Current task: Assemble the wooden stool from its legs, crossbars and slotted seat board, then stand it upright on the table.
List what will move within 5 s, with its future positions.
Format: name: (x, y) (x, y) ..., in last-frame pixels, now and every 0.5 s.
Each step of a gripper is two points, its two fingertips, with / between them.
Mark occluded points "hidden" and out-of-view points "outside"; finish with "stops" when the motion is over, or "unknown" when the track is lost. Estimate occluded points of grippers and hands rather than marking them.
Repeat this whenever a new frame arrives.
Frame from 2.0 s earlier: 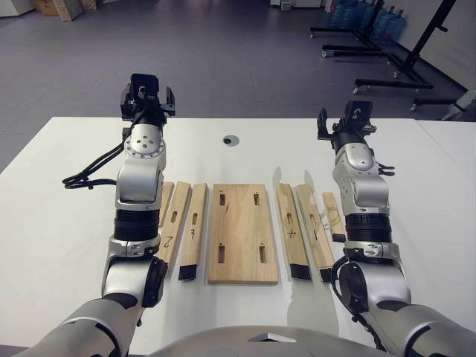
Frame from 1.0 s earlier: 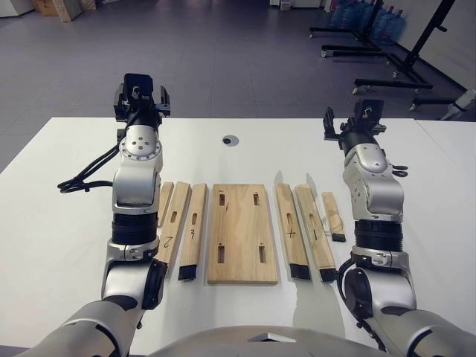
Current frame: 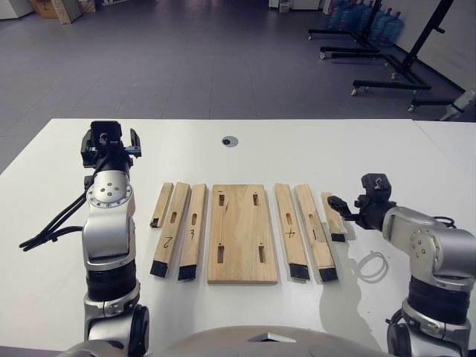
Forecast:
short wooden crossbar: (333, 216) (333, 216) (333, 216) (333, 213) (302, 186) (262, 153) (223, 120) (222, 125) (222, 129) (222, 130) (208, 135)
left gripper: (91, 130)/(132, 129) (89, 133)/(131, 132) (90, 133)/(132, 132) (100, 140)/(140, 137) (138, 137)/(169, 131) (182, 131)/(204, 123) (227, 125)/(239, 114) (228, 112)/(241, 97) (223, 118)/(234, 106) (222, 119)/(230, 112) (208, 123)/(214, 118)
right gripper: (328, 198)/(363, 192) (319, 211)/(356, 207) (328, 216)/(346, 214) (329, 214)/(343, 211) (299, 191)/(312, 186) (263, 164)/(275, 155) (226, 136)/(237, 125) (225, 139)/(235, 128) (225, 143)/(234, 133) (224, 142)/(234, 133) (236, 137)/(249, 127)

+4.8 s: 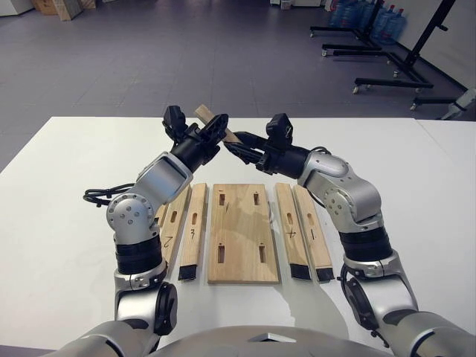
short wooden crossbar: (222, 131) (187, 141) (160, 153) (160, 172) (161, 192) (166, 198) (158, 200) (154, 199) (151, 199) stops
short wooden crossbar: (162, 205) (162, 205) (162, 205) (162, 205) (162, 205) (162, 205) (147, 205) (144, 205) (141, 205) stops
wooden leg marked 2: (171, 229) (171, 229) (171, 229) (171, 229) (171, 229) (171, 229) (161, 225) (160, 225) stops
left gripper: (222, 120)/(228, 115) (187, 128)/(193, 124) (158, 139)/(166, 136) (157, 159)/(166, 156) (156, 178)/(167, 176) (162, 184)/(172, 182) (152, 186)/(163, 184) (147, 193)/(166, 192) (141, 201)/(169, 201) (133, 201)/(167, 201) (127, 178)/(165, 177)
right gripper: (224, 143)/(234, 133) (255, 128)/(273, 117) (279, 119)/(305, 107) (276, 130)/(303, 118) (274, 141)/(302, 129) (273, 141)/(301, 129) (271, 141)/(298, 129) (269, 141)/(297, 129) stops

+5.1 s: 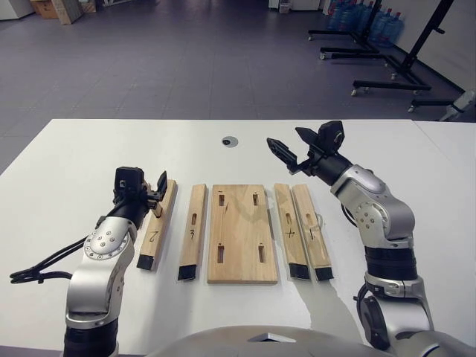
short wooden crossbar: (150, 198) (150, 198) (151, 197) (153, 195) (156, 192) (158, 190) (158, 190) (158, 190) (159, 190) (158, 189) (163, 147)
wooden leg marked 2: (158, 225) (158, 225) (160, 223) (162, 220) (164, 218) (165, 216) (165, 216) (165, 216) (165, 216) (163, 215) (175, 175)
left gripper: (126, 173)/(165, 171) (112, 139)/(154, 137) (109, 135)/(151, 134) (112, 155)/(148, 155) (113, 181)/(142, 183) (117, 203)/(141, 207) (130, 213)/(162, 217) (144, 223)/(184, 227) (148, 225)/(175, 227) (149, 223)/(168, 225) (161, 186)/(179, 188)
right gripper: (267, 138)/(295, 128) (268, 136)/(296, 126) (268, 136)/(296, 126) (270, 138)/(299, 128) (276, 140)/(305, 131) (280, 141)/(310, 133) (279, 141)/(309, 133) (278, 141)/(308, 133) (277, 140)/(307, 133) (277, 140)/(306, 133) (284, 123)/(311, 117)

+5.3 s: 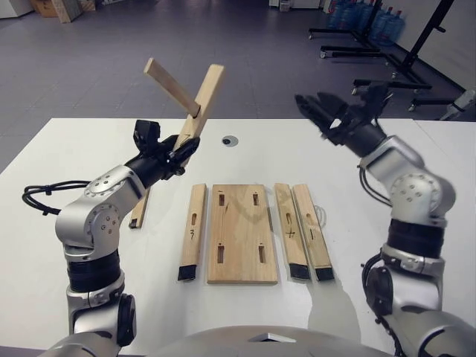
short wooden crossbar: (173, 89) (191, 89) (206, 98) (215, 103) (217, 105) (218, 106) (219, 105) (231, 108) (256, 117) (265, 128) (258, 139)
wooden leg marked 2: (196, 120) (232, 117) (249, 124) (258, 130) (260, 132) (261, 132) (262, 131) (270, 130) (295, 130) (302, 138) (295, 148)
left gripper: (181, 135)/(199, 138) (208, 142)/(225, 144) (222, 150)/(238, 153) (230, 156)/(246, 158) (232, 157)/(248, 160) (232, 157)/(249, 160) (234, 156)/(249, 159) (228, 150)/(238, 153) (196, 175)/(223, 184) (180, 205)/(216, 218) (179, 212)/(216, 226)
right gripper: (295, 96)/(318, 93) (291, 88)/(288, 92) (271, 89)/(264, 98) (257, 90)/(250, 102) (253, 91)/(247, 102) (252, 93)/(247, 101) (250, 97)/(247, 102) (258, 99)/(257, 104) (277, 112)/(282, 109) (283, 124)/(289, 118) (277, 136)/(281, 129)

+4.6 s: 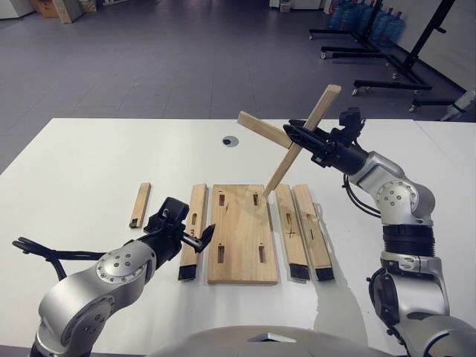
short wooden crossbar: (266, 130) (257, 141) (248, 152) (248, 150) (248, 147) (248, 125) (242, 124) (251, 134) (259, 144) (259, 151) (258, 152)
wooden leg marked 2: (302, 141) (294, 149) (286, 158) (285, 155) (285, 152) (289, 132) (284, 131) (292, 143) (298, 155) (296, 162) (293, 163)
wooden leg marked 3: (193, 231) (193, 231) (193, 231) (193, 231) (193, 231) (193, 231) (193, 231) (188, 230) (184, 230) stops
left gripper: (177, 211)/(215, 225) (179, 212)/(216, 226) (181, 212)/(218, 228) (182, 214)/(218, 232) (183, 216)/(218, 237) (186, 222)/(217, 254) (196, 220)/(220, 258) (190, 212)/(213, 247) (184, 203)/(208, 234) (183, 195)/(210, 224) (176, 179)/(206, 203)
right gripper: (283, 126)/(289, 120) (276, 139)/(279, 131) (268, 152)/(269, 141) (267, 148)/(269, 138) (267, 145)/(269, 135) (270, 124)/(272, 113) (266, 123)/(267, 113) (273, 134)/(276, 124) (279, 144)/(284, 135) (278, 152)/(283, 143) (276, 153)/(280, 144)

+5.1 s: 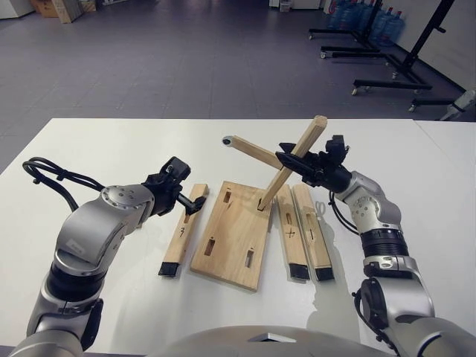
short wooden crossbar: (257, 152) (248, 168) (248, 166) stops
wooden leg marked 2: (292, 163) (283, 176) (281, 174) stops
left gripper: (175, 176)/(205, 198) (177, 178)/(207, 201) (178, 178)/(208, 201) (179, 180)/(209, 202) (180, 177)/(210, 199) (183, 174)/(212, 197) (185, 174)/(215, 196) (158, 138)/(195, 152) (112, 132)/(155, 135) (93, 143)/(137, 142) (98, 144)/(141, 144)
right gripper: (275, 153)/(280, 144) (264, 170)/(269, 158) (262, 169)/(267, 156) (276, 159)/(283, 142) (316, 97)/(324, 85) (307, 98)/(319, 90) (309, 95)/(321, 88) (320, 140)/(344, 131) (318, 194)/(350, 181) (315, 227)/(346, 213) (314, 234)/(342, 219)

